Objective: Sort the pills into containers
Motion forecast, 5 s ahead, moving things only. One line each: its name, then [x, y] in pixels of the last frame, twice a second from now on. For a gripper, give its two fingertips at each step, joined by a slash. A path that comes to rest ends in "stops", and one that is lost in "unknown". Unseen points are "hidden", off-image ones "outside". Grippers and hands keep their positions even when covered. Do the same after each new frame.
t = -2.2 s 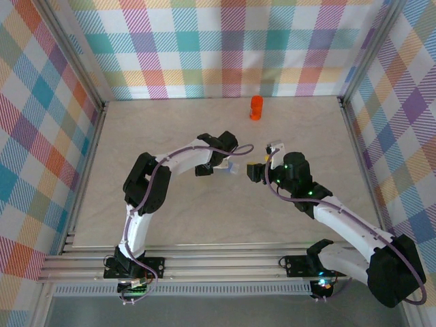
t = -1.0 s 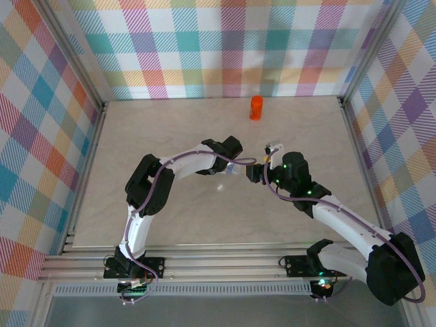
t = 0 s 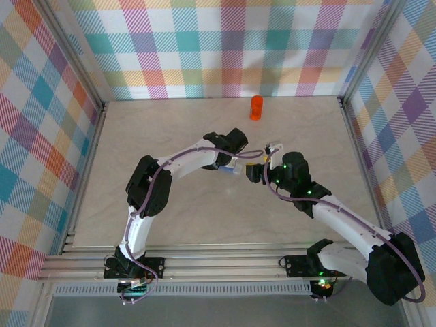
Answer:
blue translucent pill organizer: [227, 168] [227, 168] [227, 168] [226, 168] [224, 168] [223, 168] [223, 168] [222, 168] [220, 169] [218, 170] [215, 170]
robot's left gripper: [207, 150]/[204, 161] [209, 153]/[206, 164] [204, 158]/[201, 169] [204, 154]/[199, 164] [202, 152]/[197, 162] [200, 151]/[195, 161] [200, 149]/[195, 159] [201, 150]/[196, 160] [201, 151]/[197, 162] [195, 154]/[190, 164] [194, 154]/[189, 164]

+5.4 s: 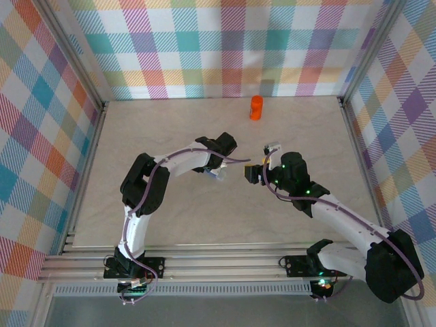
blue translucent pill organizer: [213, 171] [210, 171] [207, 171] [205, 171] [204, 172] [204, 172] [202, 170] [202, 170] [202, 170] [202, 171] [215, 164]
white pill bottle with green cap: hidden hidden hidden hidden hidden [201, 153] [191, 151] [191, 151] [191, 151] [191, 151] [200, 150]
robot's left gripper: [194, 152]/[189, 162] [187, 152]/[182, 162] [186, 148]/[180, 158] [186, 151]/[180, 161] [189, 156]/[187, 167] [181, 159]/[184, 171] stops
robot's right gripper: [246, 166]/[262, 161] [245, 167]/[261, 161] [245, 167]/[261, 161] [245, 167]/[261, 162] [245, 167]/[261, 162] [239, 172]/[252, 166] [216, 178]/[225, 170] [206, 184]/[214, 174] [203, 180]/[209, 171] [206, 180]/[210, 173] [216, 181]/[220, 174]

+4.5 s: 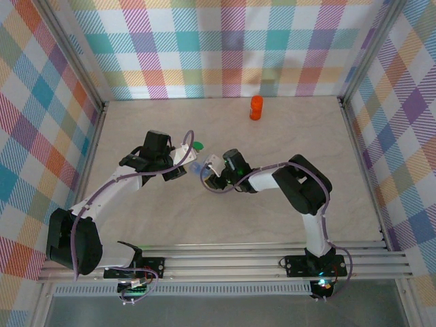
blue translucent pill organizer: [202, 171] [215, 164] [229, 156] [231, 156] [232, 157] [233, 158] [234, 158] [234, 158] [235, 158] [235, 161] [233, 169]
white pill bottle with green cap: [191, 151] [200, 150] [211, 148] [214, 147] [218, 147] [221, 147] [221, 145] [222, 145] [224, 147] [218, 154] [209, 152]
robot's left gripper: [178, 156]/[183, 168] [179, 158]/[184, 169] [195, 147]/[197, 159] [197, 142]/[197, 154] [204, 139]/[202, 151] [204, 135]/[199, 147] [205, 128]/[198, 139] [207, 124]/[200, 134] [206, 128]/[199, 139] [203, 151]/[201, 163] [189, 150]/[192, 162]
robot's right gripper: [206, 180]/[210, 173] [216, 182]/[220, 175] [231, 164]/[235, 157] [233, 167]/[238, 160] [232, 166]/[237, 160] [232, 168]/[237, 162] [232, 167]/[236, 161] [232, 167]/[237, 162] [233, 166]/[238, 161] [234, 167]/[239, 162] [237, 179]/[242, 172]

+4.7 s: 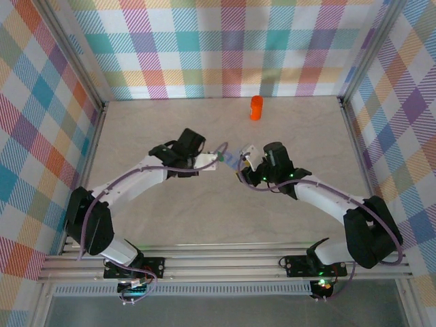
blue translucent pill organizer: [235, 163] [231, 173] [235, 180] stops
white pill bottle with green cap: [213, 157] [207, 148] [209, 150] [216, 156] [231, 167] [231, 171] [231, 172] [231, 172] hidden hidden hidden
robot's left gripper: [193, 155]/[193, 167] [193, 150]/[197, 162] [197, 151]/[201, 163] [202, 155]/[203, 167] [215, 161]/[212, 173] [216, 162]/[211, 172] [218, 164]/[213, 174] [219, 163]/[213, 173] [216, 159]/[209, 168] [220, 157]/[211, 165] [222, 158]/[213, 166]
robot's right gripper: [237, 172]/[242, 166] [235, 180]/[239, 173] [240, 187]/[243, 180] [243, 177]/[253, 164] [261, 181]/[279, 174] [262, 181]/[281, 175] [261, 181]/[280, 176] [260, 183]/[279, 177] stops

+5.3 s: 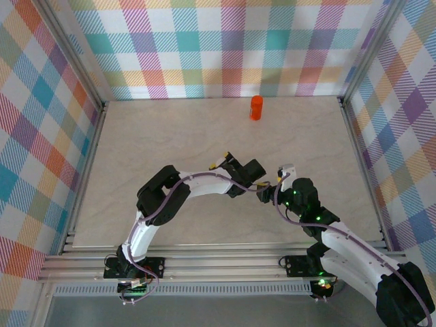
blue translucent pill organizer: hidden hidden hidden hidden [240, 175] [238, 174] [236, 173] [233, 173] [230, 173] stops
robot's left gripper: [224, 157]/[215, 164] [225, 156]/[216, 164] [225, 155]/[217, 163] [222, 159]/[216, 169] [218, 161]/[214, 171] [214, 160]/[212, 171] [212, 160]/[210, 171] [209, 160]/[207, 171] [206, 160]/[204, 171] [204, 159]/[202, 170] [204, 156]/[204, 168]

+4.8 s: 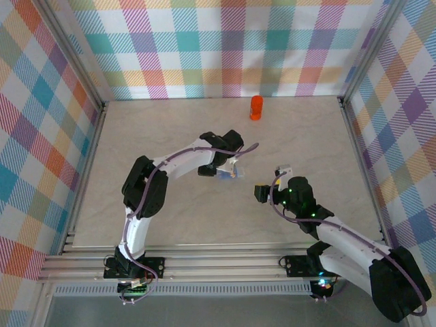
white pill bottle with green cap: hidden [225, 143] [222, 157] [226, 164] [230, 171] [231, 172] [239, 158] [249, 141] [250, 135] stops
robot's left gripper: [203, 158]/[202, 169] [205, 149]/[210, 161] [219, 163]/[224, 174] [228, 170]/[230, 184] [232, 176]/[233, 190] [233, 176]/[234, 189] [228, 162]/[233, 190] [188, 138]/[212, 153] [162, 144]/[186, 142] [166, 148]/[189, 146] [165, 150]/[188, 148]
robot's right gripper: [256, 185]/[274, 181] [248, 179]/[263, 173] [244, 164]/[256, 152] [233, 175]/[236, 159] [221, 183]/[222, 166] [220, 181]/[220, 171] [226, 168]/[229, 158] [243, 138]/[250, 133] [243, 132]/[250, 128] [241, 132]/[254, 127] [246, 125]/[259, 115]

